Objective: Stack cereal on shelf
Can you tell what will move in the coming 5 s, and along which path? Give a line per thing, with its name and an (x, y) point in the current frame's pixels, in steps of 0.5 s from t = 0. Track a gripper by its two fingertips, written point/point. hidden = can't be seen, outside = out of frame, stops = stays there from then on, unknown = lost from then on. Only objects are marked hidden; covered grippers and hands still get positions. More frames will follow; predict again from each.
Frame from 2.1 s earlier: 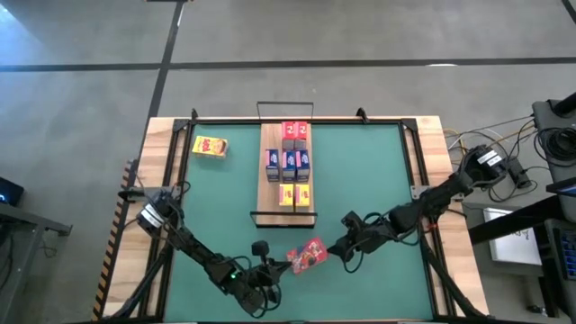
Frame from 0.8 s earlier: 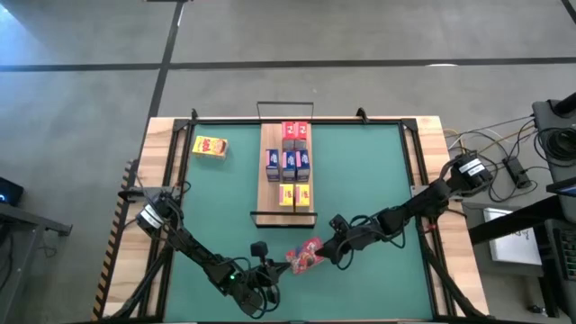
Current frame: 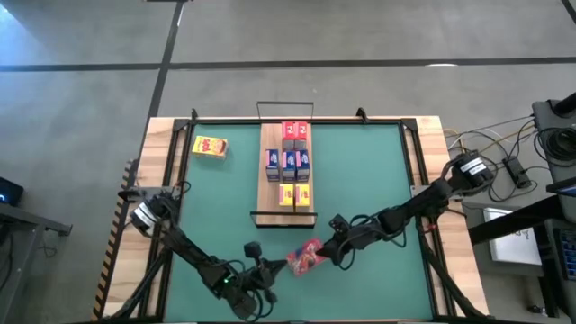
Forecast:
red cereal box: (307, 257) (311, 261) (300, 264) (286, 225) (267, 163) (267, 150) (267, 137) stops
robot's left gripper: (287, 262)/(287, 262) (282, 258)/(282, 258) (267, 242)/(267, 242) (243, 216)/(243, 216) (233, 205)/(233, 205) stops
robot's right gripper: (315, 254)/(319, 249) (316, 253)/(318, 248) (306, 255)/(307, 249) (291, 222)/(295, 214) (272, 159)/(279, 153) (258, 121)/(267, 116) (265, 115)/(274, 113) (268, 115)/(277, 113) (266, 123)/(275, 120) (268, 126)/(277, 123) (265, 130)/(278, 126)

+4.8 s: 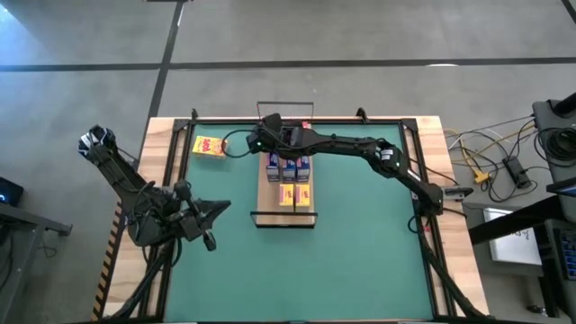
robot's left gripper: (230, 202)/(230, 202) (230, 202)/(230, 202) (231, 201)/(231, 201) (246, 180)/(246, 180) (253, 169)/(253, 169) (254, 154)/(254, 154) (253, 145)/(253, 145) (256, 134)/(256, 134) (264, 132)/(264, 132) (266, 134)/(266, 134) (262, 139)/(262, 139)
robot's right gripper: (266, 130)/(276, 126) (263, 128)/(278, 123) (280, 132)/(294, 123) (293, 154)/(300, 142) (300, 157)/(304, 146) (304, 163)/(307, 152) (318, 168)/(321, 157) (327, 157)/(327, 156) stops

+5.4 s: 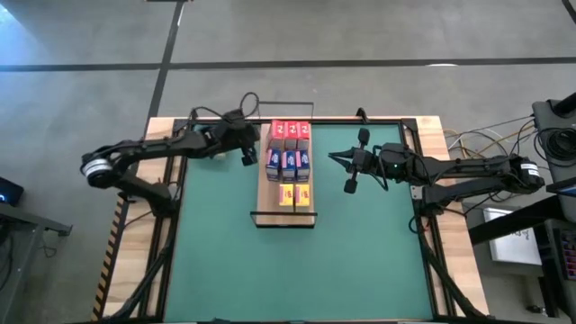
robot's left gripper: (259, 135)/(259, 135) (274, 132)/(274, 132) (277, 132)/(277, 132) (273, 132)/(273, 132) (271, 131)/(271, 131) (271, 130)/(271, 130) (267, 127)/(267, 127) (255, 113)/(255, 113) (260, 114)/(260, 114) (264, 114)/(264, 114) (267, 115)/(267, 115)

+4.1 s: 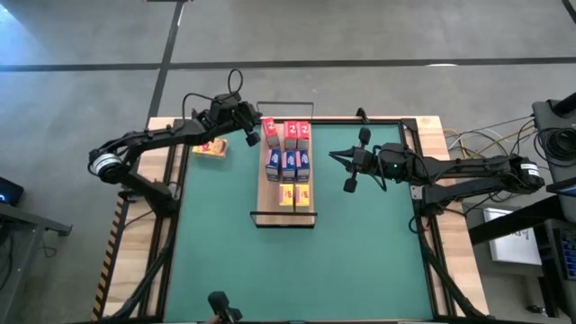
robot's left gripper: (262, 115)/(262, 115) (266, 115)/(266, 115) (267, 114)/(267, 114) (262, 112)/(262, 112) (270, 116)/(270, 116) (265, 114)/(265, 114) (256, 127)/(256, 127) (259, 133)/(259, 133) (266, 128)/(266, 128) (266, 128)/(266, 128) (269, 136)/(269, 136)

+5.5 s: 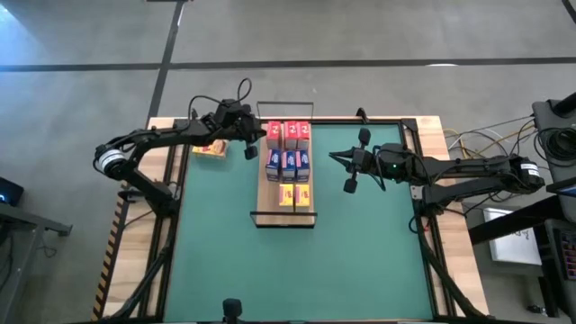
robot's left gripper: (268, 133)/(268, 133) (268, 134)/(268, 134) (268, 137)/(268, 137) (267, 137)/(267, 137) (269, 136)/(269, 136) (268, 136)/(268, 136) (259, 136)/(259, 136) (229, 138)/(229, 138) (227, 154)/(227, 154) (219, 145)/(219, 145) (220, 147)/(220, 147)

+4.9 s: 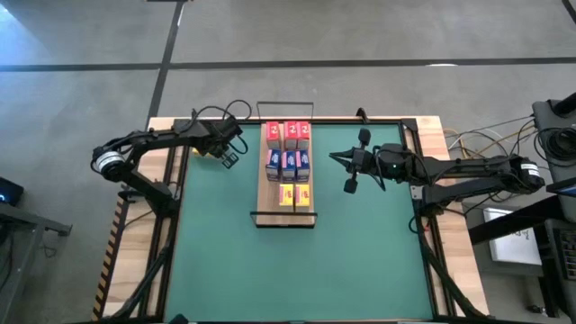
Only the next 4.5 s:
yellow cereal box: (210, 147) (214, 154) (215, 160) (215, 167) (216, 175) (220, 197) (226, 208) (229, 209) (231, 217) (234, 231)
robot's left gripper: (220, 147)/(220, 147) (226, 159)/(226, 159) (232, 181)/(232, 181) (226, 161)/(226, 161) (229, 158)/(229, 158) (232, 181)/(232, 181) (233, 221)/(233, 221) (217, 194)/(217, 194) (220, 208)/(220, 208) (234, 236)/(234, 236)
robot's right gripper: (329, 155)/(329, 155) (329, 155)/(329, 155) (329, 155)/(329, 155) (330, 155)/(330, 155) (331, 170)/(331, 170) (331, 192)/(331, 192) stops

